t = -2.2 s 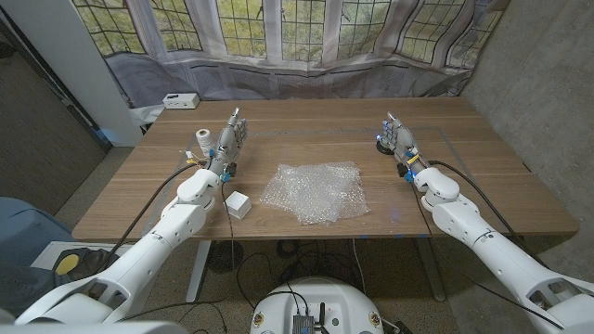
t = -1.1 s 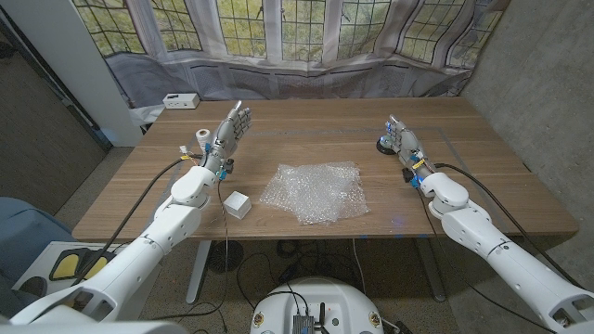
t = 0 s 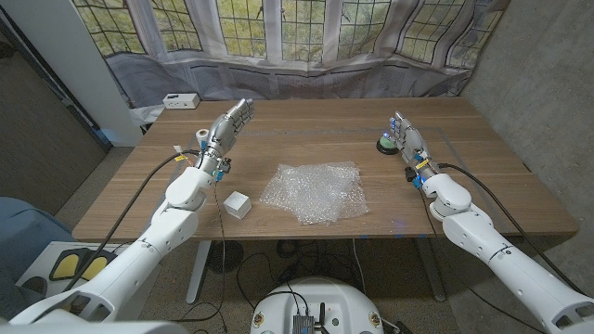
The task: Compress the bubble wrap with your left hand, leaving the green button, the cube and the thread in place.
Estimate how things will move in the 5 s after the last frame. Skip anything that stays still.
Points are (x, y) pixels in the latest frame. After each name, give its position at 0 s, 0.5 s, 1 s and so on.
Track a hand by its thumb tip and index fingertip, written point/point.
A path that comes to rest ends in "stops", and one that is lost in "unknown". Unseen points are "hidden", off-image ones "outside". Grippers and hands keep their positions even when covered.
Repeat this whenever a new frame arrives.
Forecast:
left robot hand: (244, 99)/(251, 100) (249, 99)/(254, 95) (255, 103)/(259, 94) (264, 111)/(267, 97) (273, 119)/(273, 101) (282, 127)/(280, 104) (289, 134)/(282, 107) (295, 140)/(287, 109) (301, 148)/(294, 114) (303, 155)/(297, 120) (305, 161)/(300, 126)

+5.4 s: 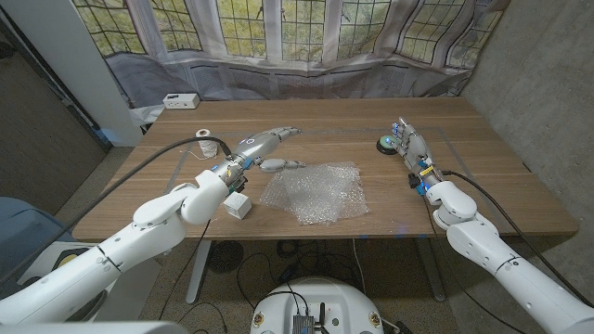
left robot hand: (305, 165)/(303, 131) (305, 171)/(303, 139) (308, 178)/(307, 147) (312, 183)/(311, 152) (313, 190)/(315, 159) (314, 198)/(319, 169) (309, 201)/(318, 174) (310, 203)/(320, 177) (310, 200)/(320, 178) (309, 194)/(317, 179) (308, 188)/(315, 180)

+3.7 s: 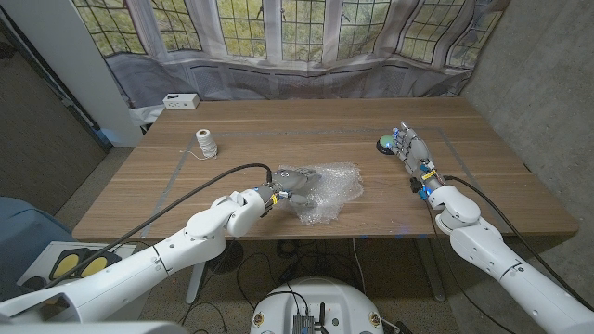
clear bubble wrap: (316, 191) (315, 190) (314, 189) (313, 188) (310, 183) (307, 177) (306, 169) (306, 160) (308, 161) stops
left robot hand: (311, 203)/(321, 177) (310, 197)/(319, 178) (308, 191)/(316, 179) (307, 186)/(314, 180) (304, 178)/(310, 173) (301, 171)/(307, 166) (299, 161)/(305, 158) (298, 151)/(305, 148) stops

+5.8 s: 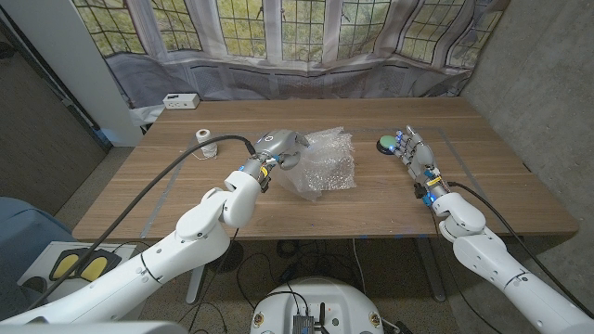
clear bubble wrap: (316, 163) (313, 166) (311, 170) (310, 170) (311, 168) (313, 164) (312, 162) (310, 163) (309, 166) (310, 172) (310, 177)
left robot hand: (300, 152)/(309, 146) (299, 151)/(308, 148) (298, 152)/(307, 152) (296, 153)/(305, 155) (297, 150)/(307, 150) (298, 149)/(307, 144) (297, 149)/(307, 141) (297, 150)/(306, 142) (296, 153)/(306, 145) (297, 158)/(305, 150) (297, 164)/(305, 155)

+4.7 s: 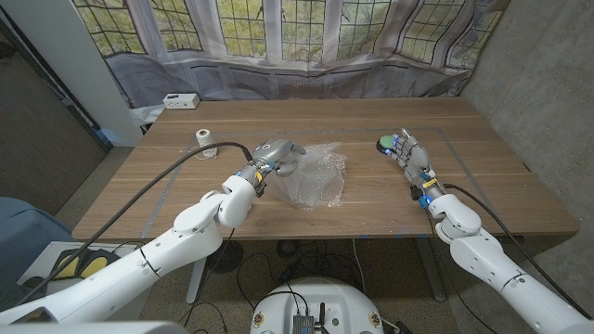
left robot hand: (297, 161)/(305, 152) (297, 166)/(305, 157) (297, 171)/(304, 162) (298, 174)/(303, 165) (303, 178)/(306, 163) (312, 182)/(308, 159) (318, 179)/(310, 153) (317, 171)/(308, 145) (313, 160)/(303, 134) (302, 147)/(292, 127) (291, 134)/(282, 120)

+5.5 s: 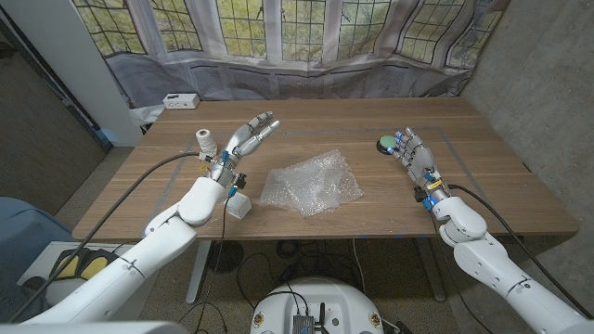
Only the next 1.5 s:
left robot hand: (279, 122)/(272, 113) (269, 119)/(264, 114) (262, 116)/(260, 116) (260, 115)/(262, 121)

